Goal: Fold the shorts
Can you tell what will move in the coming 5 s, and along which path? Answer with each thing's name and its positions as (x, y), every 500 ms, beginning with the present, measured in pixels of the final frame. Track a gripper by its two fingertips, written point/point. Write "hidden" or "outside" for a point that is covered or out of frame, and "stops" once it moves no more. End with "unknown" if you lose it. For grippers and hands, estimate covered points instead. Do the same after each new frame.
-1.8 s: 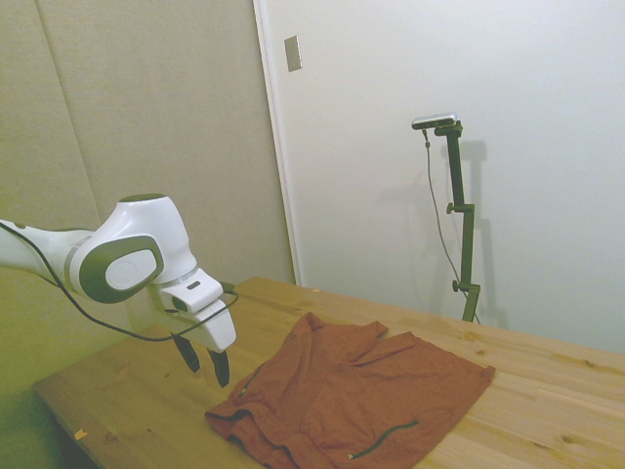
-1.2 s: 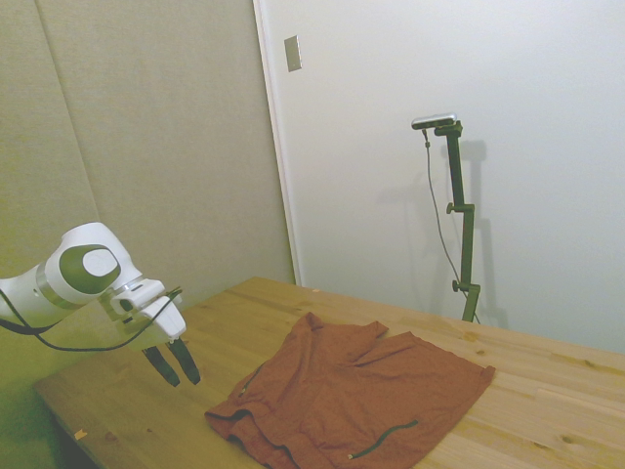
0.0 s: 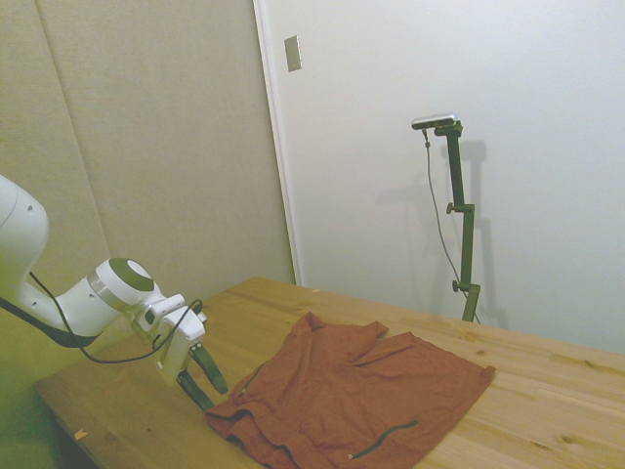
rust-orange shorts: (348, 401) (348, 401) (348, 401) (348, 401) (348, 400) (344, 399) (335, 397) (336, 396) (339, 398) (343, 403) (349, 404)
gripper: (222, 389)/(211, 406) (230, 395)/(219, 413) (230, 398)/(220, 413) (227, 402)/(222, 410) (225, 405)/(225, 406) (214, 390)/(214, 390) (203, 380)/(203, 380) (218, 349)/(218, 349) (239, 358)/(239, 357) (268, 433)/(268, 433) (291, 462)/(291, 462)

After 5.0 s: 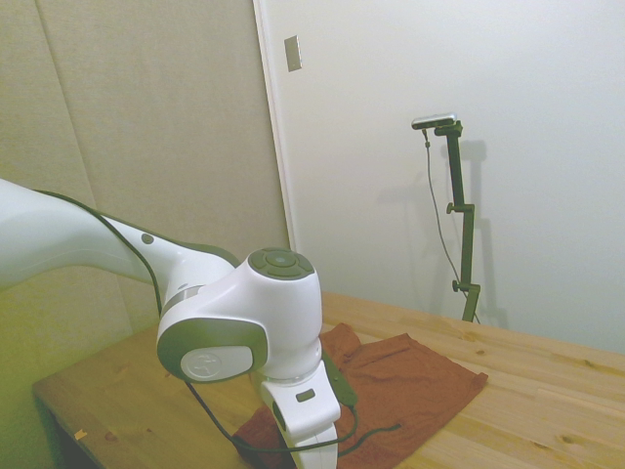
gripper: (291, 462)/(291, 462) outside/(288, 459) (272, 442)/(258, 414) (225, 390)/(211, 379) (228, 352)/(216, 364) (244, 352)/(232, 368) (267, 360)/(255, 375) (274, 359)/(263, 373) (284, 360)/(274, 370) (284, 367)/(279, 372) (284, 367)/(283, 367)

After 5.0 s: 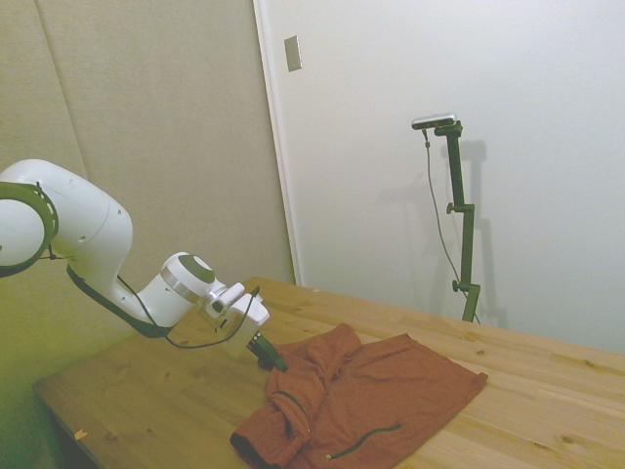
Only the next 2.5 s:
rust-orange shorts: (352, 404) (357, 408) (362, 412) (370, 416) (379, 418) (385, 420)
gripper: (284, 367)/(283, 367) (319, 337)/(319, 337) (381, 361)/(381, 361) (419, 378)/(419, 378) (437, 392)/(434, 390) (446, 393)/(430, 381)

